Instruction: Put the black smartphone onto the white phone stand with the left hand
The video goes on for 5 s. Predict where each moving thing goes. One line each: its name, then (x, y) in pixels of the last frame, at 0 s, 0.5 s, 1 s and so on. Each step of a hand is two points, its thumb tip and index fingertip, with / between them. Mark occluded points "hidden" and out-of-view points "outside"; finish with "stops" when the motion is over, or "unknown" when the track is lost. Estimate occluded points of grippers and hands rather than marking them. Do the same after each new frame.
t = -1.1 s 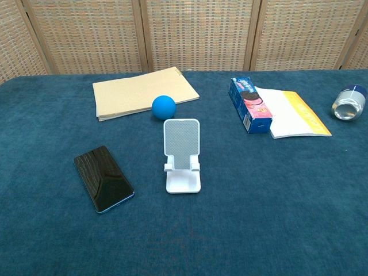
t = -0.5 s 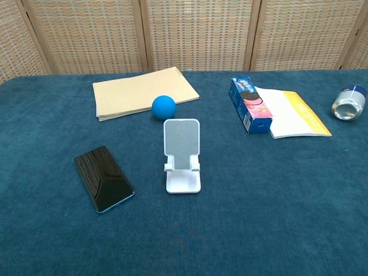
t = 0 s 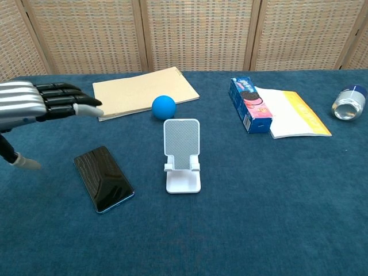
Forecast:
black smartphone: (103, 179) (103, 179) (103, 179) (97, 169) (100, 113) (140, 77) (173, 104) (178, 109) (180, 121) (180, 124) (179, 125)
left robot hand: (40, 167)/(102, 113) (74, 185)/(136, 158) (79, 192)/(137, 172) (79, 182)/(124, 165) (81, 127)/(129, 111) (117, 82)/(171, 81) (151, 115)/(201, 132) (156, 122)/(205, 138) (160, 134)/(208, 150) (155, 134)/(230, 151) (115, 100)/(189, 57)

